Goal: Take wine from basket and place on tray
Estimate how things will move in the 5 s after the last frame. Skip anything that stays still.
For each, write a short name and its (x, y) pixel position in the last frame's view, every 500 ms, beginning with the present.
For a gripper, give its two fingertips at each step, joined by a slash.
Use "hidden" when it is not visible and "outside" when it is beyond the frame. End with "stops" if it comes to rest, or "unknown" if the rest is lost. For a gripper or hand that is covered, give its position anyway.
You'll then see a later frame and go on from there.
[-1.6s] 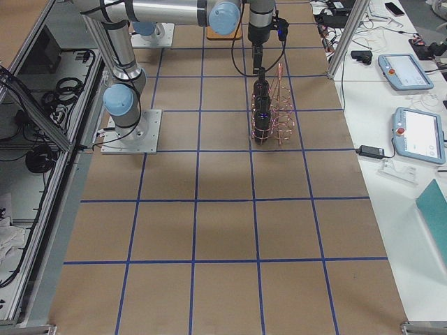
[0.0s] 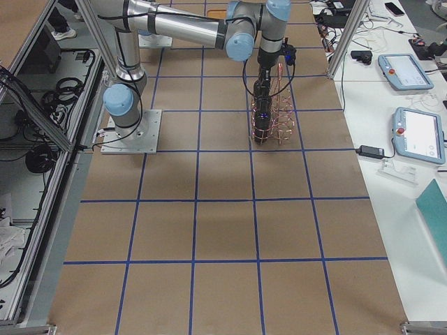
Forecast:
dark wine bottle: (262, 107) (262, 107) (262, 107) (262, 107) (262, 107) (262, 107) (254, 98) (246, 89) (239, 80) (236, 67) (234, 55)
robot's right gripper: (261, 86)/(262, 90) (263, 86)/(263, 88) (263, 82)/(264, 91) (269, 82)/(270, 94) (269, 84)/(270, 93) (269, 85)/(269, 90) (270, 74)/(270, 79) (265, 57)/(265, 62) (243, 56)/(243, 61) (226, 50)/(225, 55) (232, 35)/(230, 40)

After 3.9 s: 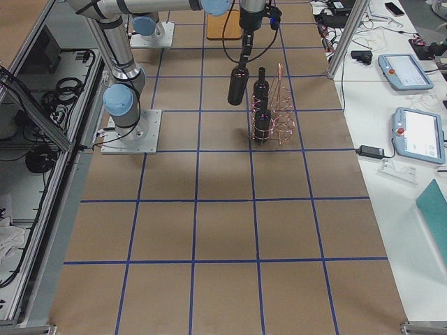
dark wine bottle: (239, 81) (236, 69) (234, 56) (232, 49) stops
robot's right gripper: (246, 56)/(246, 61) (227, 52)/(226, 56) (231, 37)/(229, 41) (235, 25)/(233, 29) (232, 25)/(229, 29) (229, 27)/(227, 31) (231, 23)/(227, 32) (248, 23)/(243, 34) (255, 44)/(253, 56) (252, 52)/(251, 65) (252, 49)/(251, 63)

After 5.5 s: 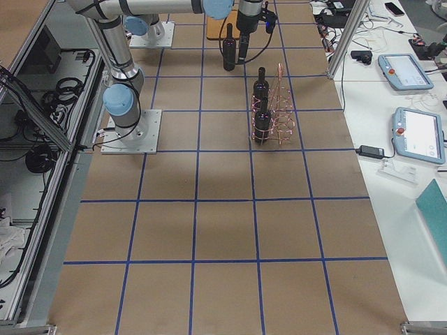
dark wine bottle: (229, 49) (229, 49) (229, 49) (229, 49) (229, 49) (228, 46) (227, 40) (225, 34) (224, 26) (224, 17) (224, 8)
robot's left gripper: outside/(232, 6) (230, 7)/(231, 17) (232, 19)/(234, 30) (230, 25)/(232, 35) (229, 28)/(230, 37) (228, 31)/(229, 36) (228, 28)/(229, 32) (225, 19)/(225, 23) (222, 0)/(222, 3) outside outside

